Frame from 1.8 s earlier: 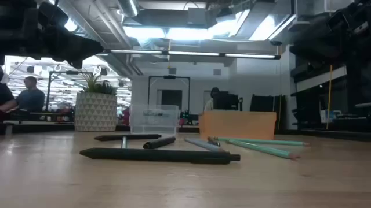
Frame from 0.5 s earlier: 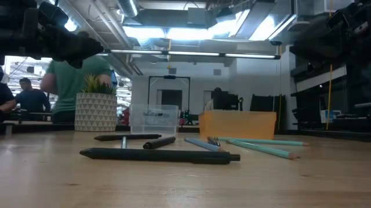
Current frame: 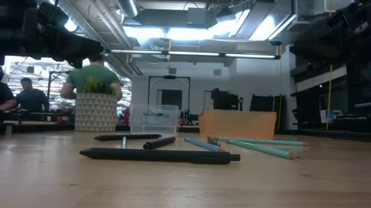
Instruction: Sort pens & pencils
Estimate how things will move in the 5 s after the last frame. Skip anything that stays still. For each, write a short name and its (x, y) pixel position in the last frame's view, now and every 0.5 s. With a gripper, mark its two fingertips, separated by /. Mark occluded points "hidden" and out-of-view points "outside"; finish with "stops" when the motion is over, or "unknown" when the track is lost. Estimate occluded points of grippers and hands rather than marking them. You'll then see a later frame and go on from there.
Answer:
robot's left gripper: (104, 50)/(101, 47) (104, 50)/(101, 47) (105, 50)/(102, 48) (106, 49)/(104, 47) (104, 36)/(101, 31) outside outside outside outside outside outside
robot's right gripper: (293, 46)/(289, 50) (293, 46)/(289, 50) (293, 45)/(289, 50) (297, 19)/(292, 25) (298, 17)/(293, 25) outside outside outside outside (253, 8)/(254, 15) (260, 36)/(262, 44)

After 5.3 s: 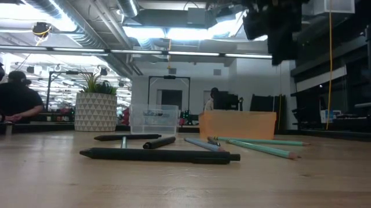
robot's right gripper: (270, 56)/(272, 68) (277, 98)/(280, 109) (264, 72)/(267, 86) (250, 101)/(250, 108) (247, 116)/(248, 121) (233, 116)/(236, 121) (245, 126)/(248, 131) (251, 132)/(254, 137) (249, 133)/(252, 137) (256, 136)/(260, 139) (265, 143)/(269, 145)

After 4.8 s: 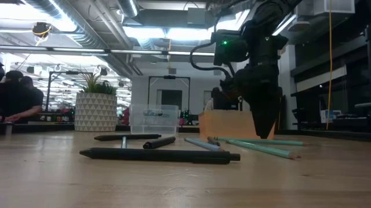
mint green pencil: (262, 142) (262, 142) (262, 142) (261, 142) (261, 142) (261, 142) (261, 142) (258, 135) (257, 117) (251, 97) (247, 92)
robot's right gripper: (258, 137)/(261, 140) (265, 143)/(269, 146) (265, 143)/(268, 145) (267, 144)/(269, 146) (267, 145)/(270, 146) (268, 146)/(269, 146) (268, 146)/(269, 146) (266, 140)/(267, 140) (259, 120)/(260, 121) (257, 91)/(258, 92) (252, 95)/(252, 95)

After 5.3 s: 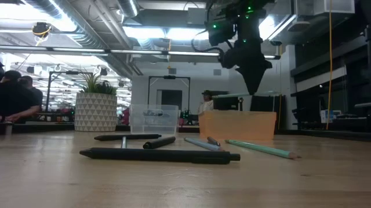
mint green pencil: (246, 94) (238, 86) (236, 91) hidden hidden hidden hidden hidden hidden hidden hidden
robot's right gripper: (250, 95)/(251, 95) (239, 86)/(241, 86) (239, 91)/(240, 91) (233, 94)/(238, 95) (234, 91)/(237, 92) (237, 86)/(238, 87) (229, 72)/(230, 73) (242, 57)/(244, 61) (241, 63)/(245, 69) (244, 86)/(250, 89) (230, 93)/(240, 95)

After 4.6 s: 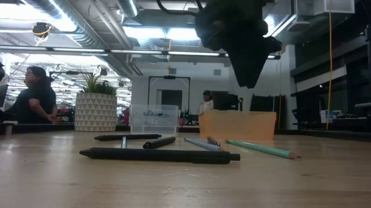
mint green pencil: (263, 149) (263, 149) (263, 149) (263, 149) (263, 149) (263, 149) (263, 149) (262, 149) (262, 149) (263, 136) (264, 121)
robot's right gripper: (243, 87)/(249, 89) (237, 97)/(248, 98) (235, 106)/(248, 107) (240, 118)/(253, 117) (242, 136)/(256, 135) (241, 137)/(254, 136) (243, 148)/(256, 147) (243, 153)/(256, 153) (245, 153)/(253, 152) (249, 149)/(253, 149) (247, 125)/(251, 125)

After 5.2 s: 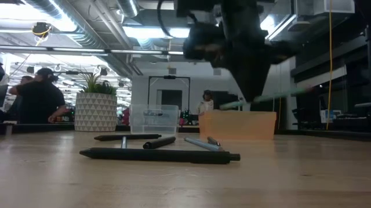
mint green pencil: (265, 98) (263, 58) (265, 60) (254, 71) (246, 76) (239, 85) (237, 88) (233, 94) (228, 104) (226, 107) hidden
robot's right gripper: (250, 102)/(254, 102) (248, 66)/(252, 67) (252, 69)/(256, 69) (245, 77)/(248, 77) (237, 79)/(240, 79) (236, 87)/(238, 87) (231, 91)/(234, 91) (230, 95)/(232, 96) (223, 106)/(226, 107) stops

